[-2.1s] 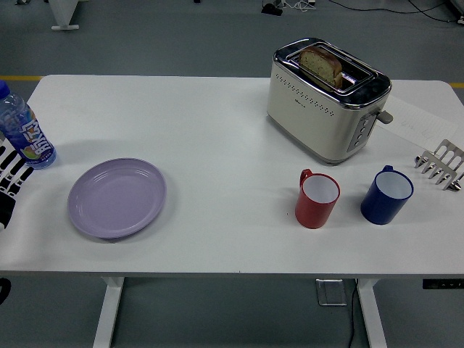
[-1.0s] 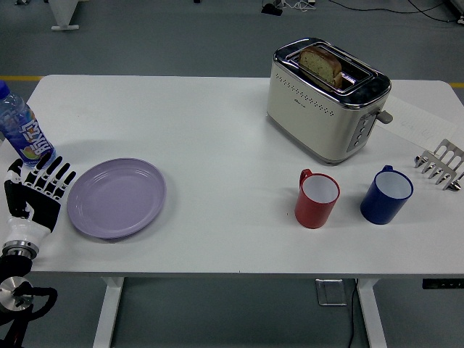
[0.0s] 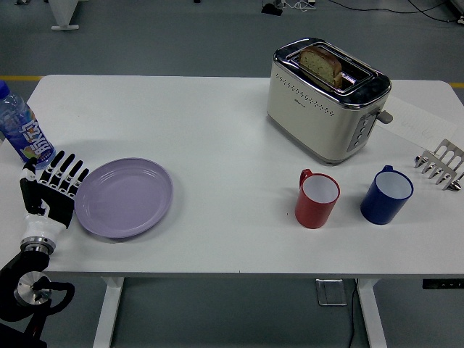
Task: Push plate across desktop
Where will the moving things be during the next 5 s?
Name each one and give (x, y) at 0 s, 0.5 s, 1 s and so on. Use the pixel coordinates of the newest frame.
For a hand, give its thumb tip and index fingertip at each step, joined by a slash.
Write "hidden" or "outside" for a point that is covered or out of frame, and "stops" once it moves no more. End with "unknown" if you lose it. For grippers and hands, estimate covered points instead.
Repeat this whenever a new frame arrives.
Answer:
purple plate: (124, 198) (138, 200) (145, 200) (147, 199) (150, 199) (159, 199) (169, 199) (178, 201) (188, 205) (198, 209) (208, 211)
black and white robot hand: (34, 159)/(62, 152) (51, 159)/(79, 152) (57, 154)/(85, 148) (60, 151)/(88, 144) (65, 150)/(93, 143) (74, 151)/(103, 146) (87, 152)/(115, 148) (97, 153)/(125, 149) (108, 154)/(136, 151) (119, 154)/(148, 151) (130, 154)/(159, 152)

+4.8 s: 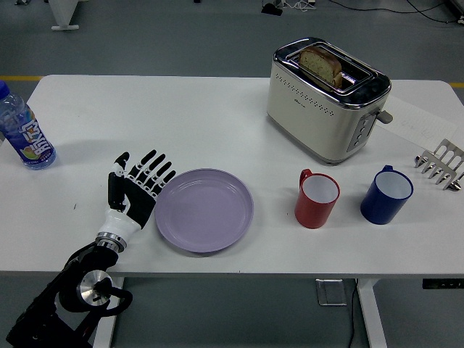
purple plate: (204, 210) (212, 213) (223, 217) (224, 218) (228, 220) (232, 222) stops
black and white robot hand: (127, 153)/(155, 151) (136, 155)/(164, 153) (145, 159)/(173, 157) (148, 158)/(176, 157) (151, 160)/(179, 158) (149, 160)/(177, 158) (124, 150)/(153, 146) (63, 138)/(93, 133) (9, 138)/(22, 132) (0, 140)/(7, 133) (0, 143)/(1, 136)

